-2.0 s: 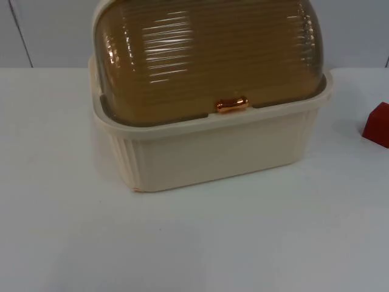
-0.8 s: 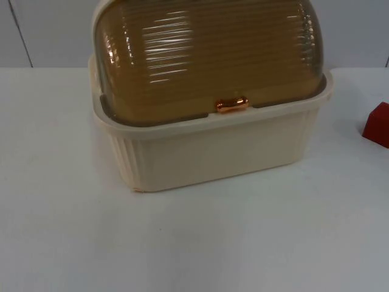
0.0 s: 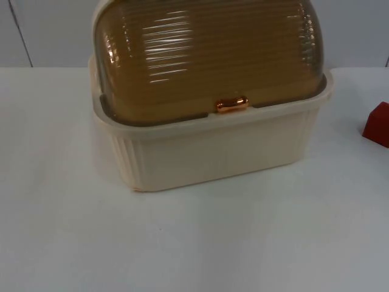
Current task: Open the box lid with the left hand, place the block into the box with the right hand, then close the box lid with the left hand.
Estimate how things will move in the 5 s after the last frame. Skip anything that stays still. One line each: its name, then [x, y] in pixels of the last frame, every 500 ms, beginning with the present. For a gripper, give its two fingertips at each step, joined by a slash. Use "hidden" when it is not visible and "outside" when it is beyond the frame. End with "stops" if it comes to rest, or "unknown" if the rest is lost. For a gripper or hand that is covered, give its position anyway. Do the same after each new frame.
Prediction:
robot's left gripper: outside [161, 24]/[184, 99] [230, 35]/[229, 111] [248, 41]/[254, 115] [253, 100]/[253, 102] [265, 121]/[265, 121] [257, 117]/[257, 117] [287, 131]/[287, 131] [266, 130]/[266, 130] [253, 120]/[253, 120] [244, 135]/[244, 135]

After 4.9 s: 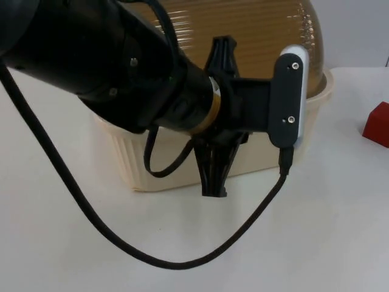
translucent amber box lid: [208, 55] [208, 55] [208, 55] [208, 55] [209, 49] [209, 36] [207, 19] [205, 17] stops
robot's left gripper: [245, 136]/[245, 136] [237, 121]/[237, 121] [230, 119]/[230, 119] [228, 121]/[228, 121] [222, 116]/[222, 116] [226, 79]/[226, 79] [224, 39]/[224, 39] outside outside outside outside

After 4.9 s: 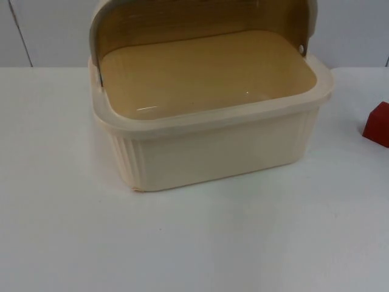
robot's right gripper: outside outside outside outside outside outside [378, 104]/outside [368, 130]/outside [352, 113]/outside [365, 129]/outside [373, 128]/outside

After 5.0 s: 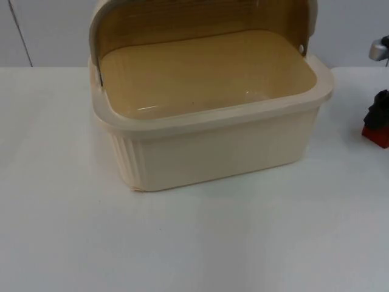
red block: [381, 126] [385, 72] hidden hidden hidden hidden [234, 34] [232, 59] [231, 94] [231, 110] [231, 109]
robot's right gripper: [373, 128]/outside [376, 110]/outside outside outside outside outside [216, 25]/[245, 20] [210, 59]/[236, 51] [208, 69]/[252, 55] [219, 77]/[267, 61] outside

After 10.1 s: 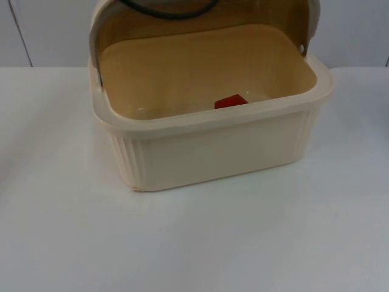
translucent amber box lid: [205, 15] [207, 30] [208, 45] [208, 55] stops
robot's left gripper: outside [236, 3]/[236, 3] [230, 46]/[230, 46] [216, 125]/[216, 125] outside outside outside outside outside outside outside

